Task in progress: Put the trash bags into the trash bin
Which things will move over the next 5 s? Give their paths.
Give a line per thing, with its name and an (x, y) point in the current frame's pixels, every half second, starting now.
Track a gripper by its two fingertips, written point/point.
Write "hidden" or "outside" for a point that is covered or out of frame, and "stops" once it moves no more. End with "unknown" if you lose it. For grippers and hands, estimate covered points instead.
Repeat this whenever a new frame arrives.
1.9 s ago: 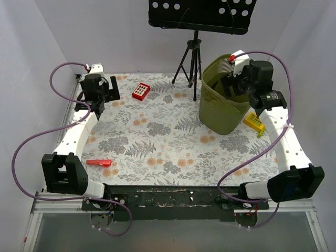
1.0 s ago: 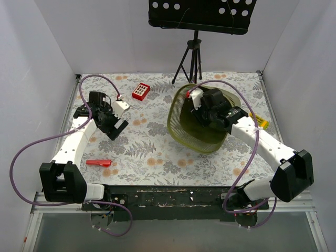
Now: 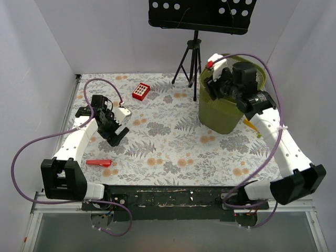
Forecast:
green mesh trash bin: (230, 93) (234, 91) (236, 90) stops
red trash bag roll: (99, 163) (99, 163) (99, 163) (99, 163) (98, 165) (134, 135) (152, 145) (154, 148) (152, 149) stops
robot's left gripper: (106, 132)/(119, 145) (97, 146)/(105, 162) (102, 148)/(105, 162) (104, 152)/(106, 163) (105, 163)/(105, 168) (137, 130)/(139, 131) (150, 139)/(155, 132) (140, 142)/(147, 135) (135, 142)/(142, 135) (136, 147)/(143, 139) (140, 145)/(146, 139)
robot's right gripper: (205, 89)/(213, 81) (185, 118)/(188, 112) (203, 111)/(207, 107) (209, 111)/(213, 107) (208, 113)/(212, 110) (199, 121)/(201, 119) (184, 138)/(186, 136) (163, 143)/(166, 142) (154, 147)/(156, 146) (156, 145)/(156, 145) (160, 135)/(161, 135)

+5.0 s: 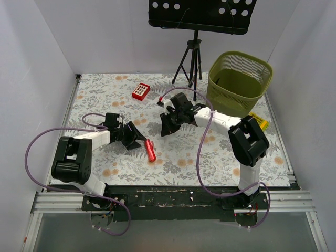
red trash bag roll: (150, 150) (152, 150) (155, 152) (154, 147) (154, 146) (164, 143) (169, 141) (169, 134) (179, 125) (190, 117) (194, 114)
robot's left gripper: (140, 145)/(146, 139) (149, 144)/(151, 142) (154, 144)/(154, 143) (153, 138)/(154, 137) (153, 137)/(153, 136) (150, 140)/(153, 134) (146, 143)/(152, 137) (148, 144)/(154, 138) (147, 143)/(153, 136) (150, 143)/(157, 135) (156, 132)/(163, 126)
robot's right gripper: (162, 135)/(162, 134) (170, 136)/(172, 135) (161, 141)/(167, 138) (157, 140)/(161, 138) (157, 139)/(157, 138) (160, 137)/(160, 137) (166, 129)/(166, 129) (175, 109)/(175, 109) (186, 98)/(186, 98) (194, 91)/(194, 91) (201, 89)/(201, 89)

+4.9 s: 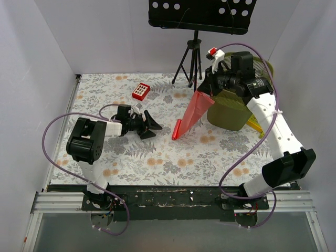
red trash bag roll: (193, 114) (196, 117) (190, 122) (184, 127) (190, 126) (199, 121) (208, 118) (213, 123) (214, 129) (209, 141) (195, 148)
robot's left gripper: (155, 135)/(162, 128) (168, 121)/(175, 119) (171, 123)/(174, 123) (144, 130)/(153, 128) (148, 133)/(156, 130) (153, 133)/(161, 131) (157, 132)/(165, 130) (165, 132)/(173, 130) (171, 132)/(178, 131) (175, 132)/(176, 132) (154, 136)/(155, 136)
robot's right gripper: (198, 88)/(198, 88) (221, 100)/(221, 100) (223, 107)/(223, 107) (212, 106)/(212, 106) (219, 91)/(219, 91) (236, 92)/(236, 92) (239, 81)/(239, 81) (254, 91)/(254, 91) (263, 105)/(263, 105) (252, 110)/(258, 108) (197, 134)/(203, 120)

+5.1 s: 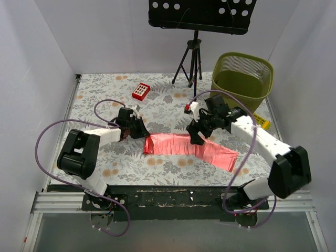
red trash bag roll: (191, 149) (189, 149) (187, 149) (180, 142) (177, 136) (183, 133) (186, 131) (195, 135) (201, 141) stops
robot's left gripper: (148, 136)/(149, 135) (145, 139)/(147, 138) (140, 138)/(148, 135) (139, 140)/(146, 136) (141, 140)/(148, 136) (144, 140)/(150, 136) (148, 139)/(154, 135) (155, 137)/(161, 134) (162, 136)/(169, 134) stops
robot's right gripper: (191, 142)/(198, 130) (191, 145)/(200, 135) (194, 141)/(194, 141) (190, 130)/(190, 130) (190, 119)/(190, 119) (191, 115)/(191, 115) (200, 113)/(200, 113) (210, 121)/(210, 121) (225, 129)/(225, 129) stops

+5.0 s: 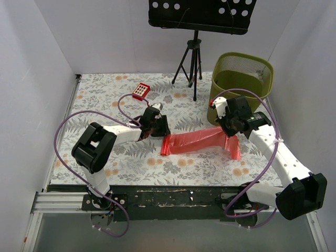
red trash bag roll: (202, 142) (202, 142) (196, 139) (189, 136) (181, 131) (177, 131) (175, 131) (175, 132) (175, 134) (166, 140) (172, 154)
robot's left gripper: (162, 136)/(169, 136) (162, 136)/(169, 136) (165, 138)/(167, 138) (152, 118)/(154, 119) (147, 98)/(149, 100) (145, 97)/(147, 98) (144, 97)/(146, 99) (142, 97)/(144, 99) (140, 95)/(143, 95) (135, 108)/(136, 108) (150, 124)/(157, 131)
robot's right gripper: (225, 131)/(225, 131) (225, 130)/(225, 130) (219, 130)/(221, 128) (187, 114)/(193, 102) (160, 103)/(163, 90) (148, 113)/(148, 101) (145, 111)/(145, 107) (144, 112)/(144, 112) (144, 113)/(144, 113) (156, 114)/(156, 114) (187, 139)/(187, 139)

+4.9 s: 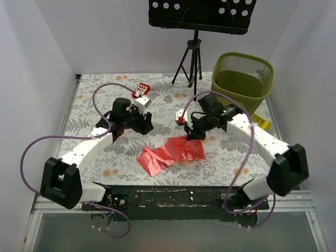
red trash bag roll: (172, 154) (171, 154) (170, 153) (168, 145) (168, 148) (170, 151) (169, 153) (169, 156) stops
robot's left gripper: (146, 123)/(154, 128) (165, 131)/(167, 143) (174, 140)/(174, 143) (158, 131)/(158, 132) (146, 131)/(154, 145) (161, 129)/(161, 144) (174, 137)/(170, 151) (174, 137)/(173, 151) (178, 138)/(175, 150) (181, 143)/(180, 148) (177, 142)/(177, 143)
robot's right gripper: (186, 139)/(186, 139) (185, 142)/(185, 142) (177, 135)/(177, 135) (162, 125)/(162, 125) (162, 132)/(162, 132) (176, 142)/(176, 142) (179, 141)/(179, 141) (181, 147)/(181, 147) (182, 147)/(182, 147) (180, 146)/(180, 146) (180, 145)/(180, 145)

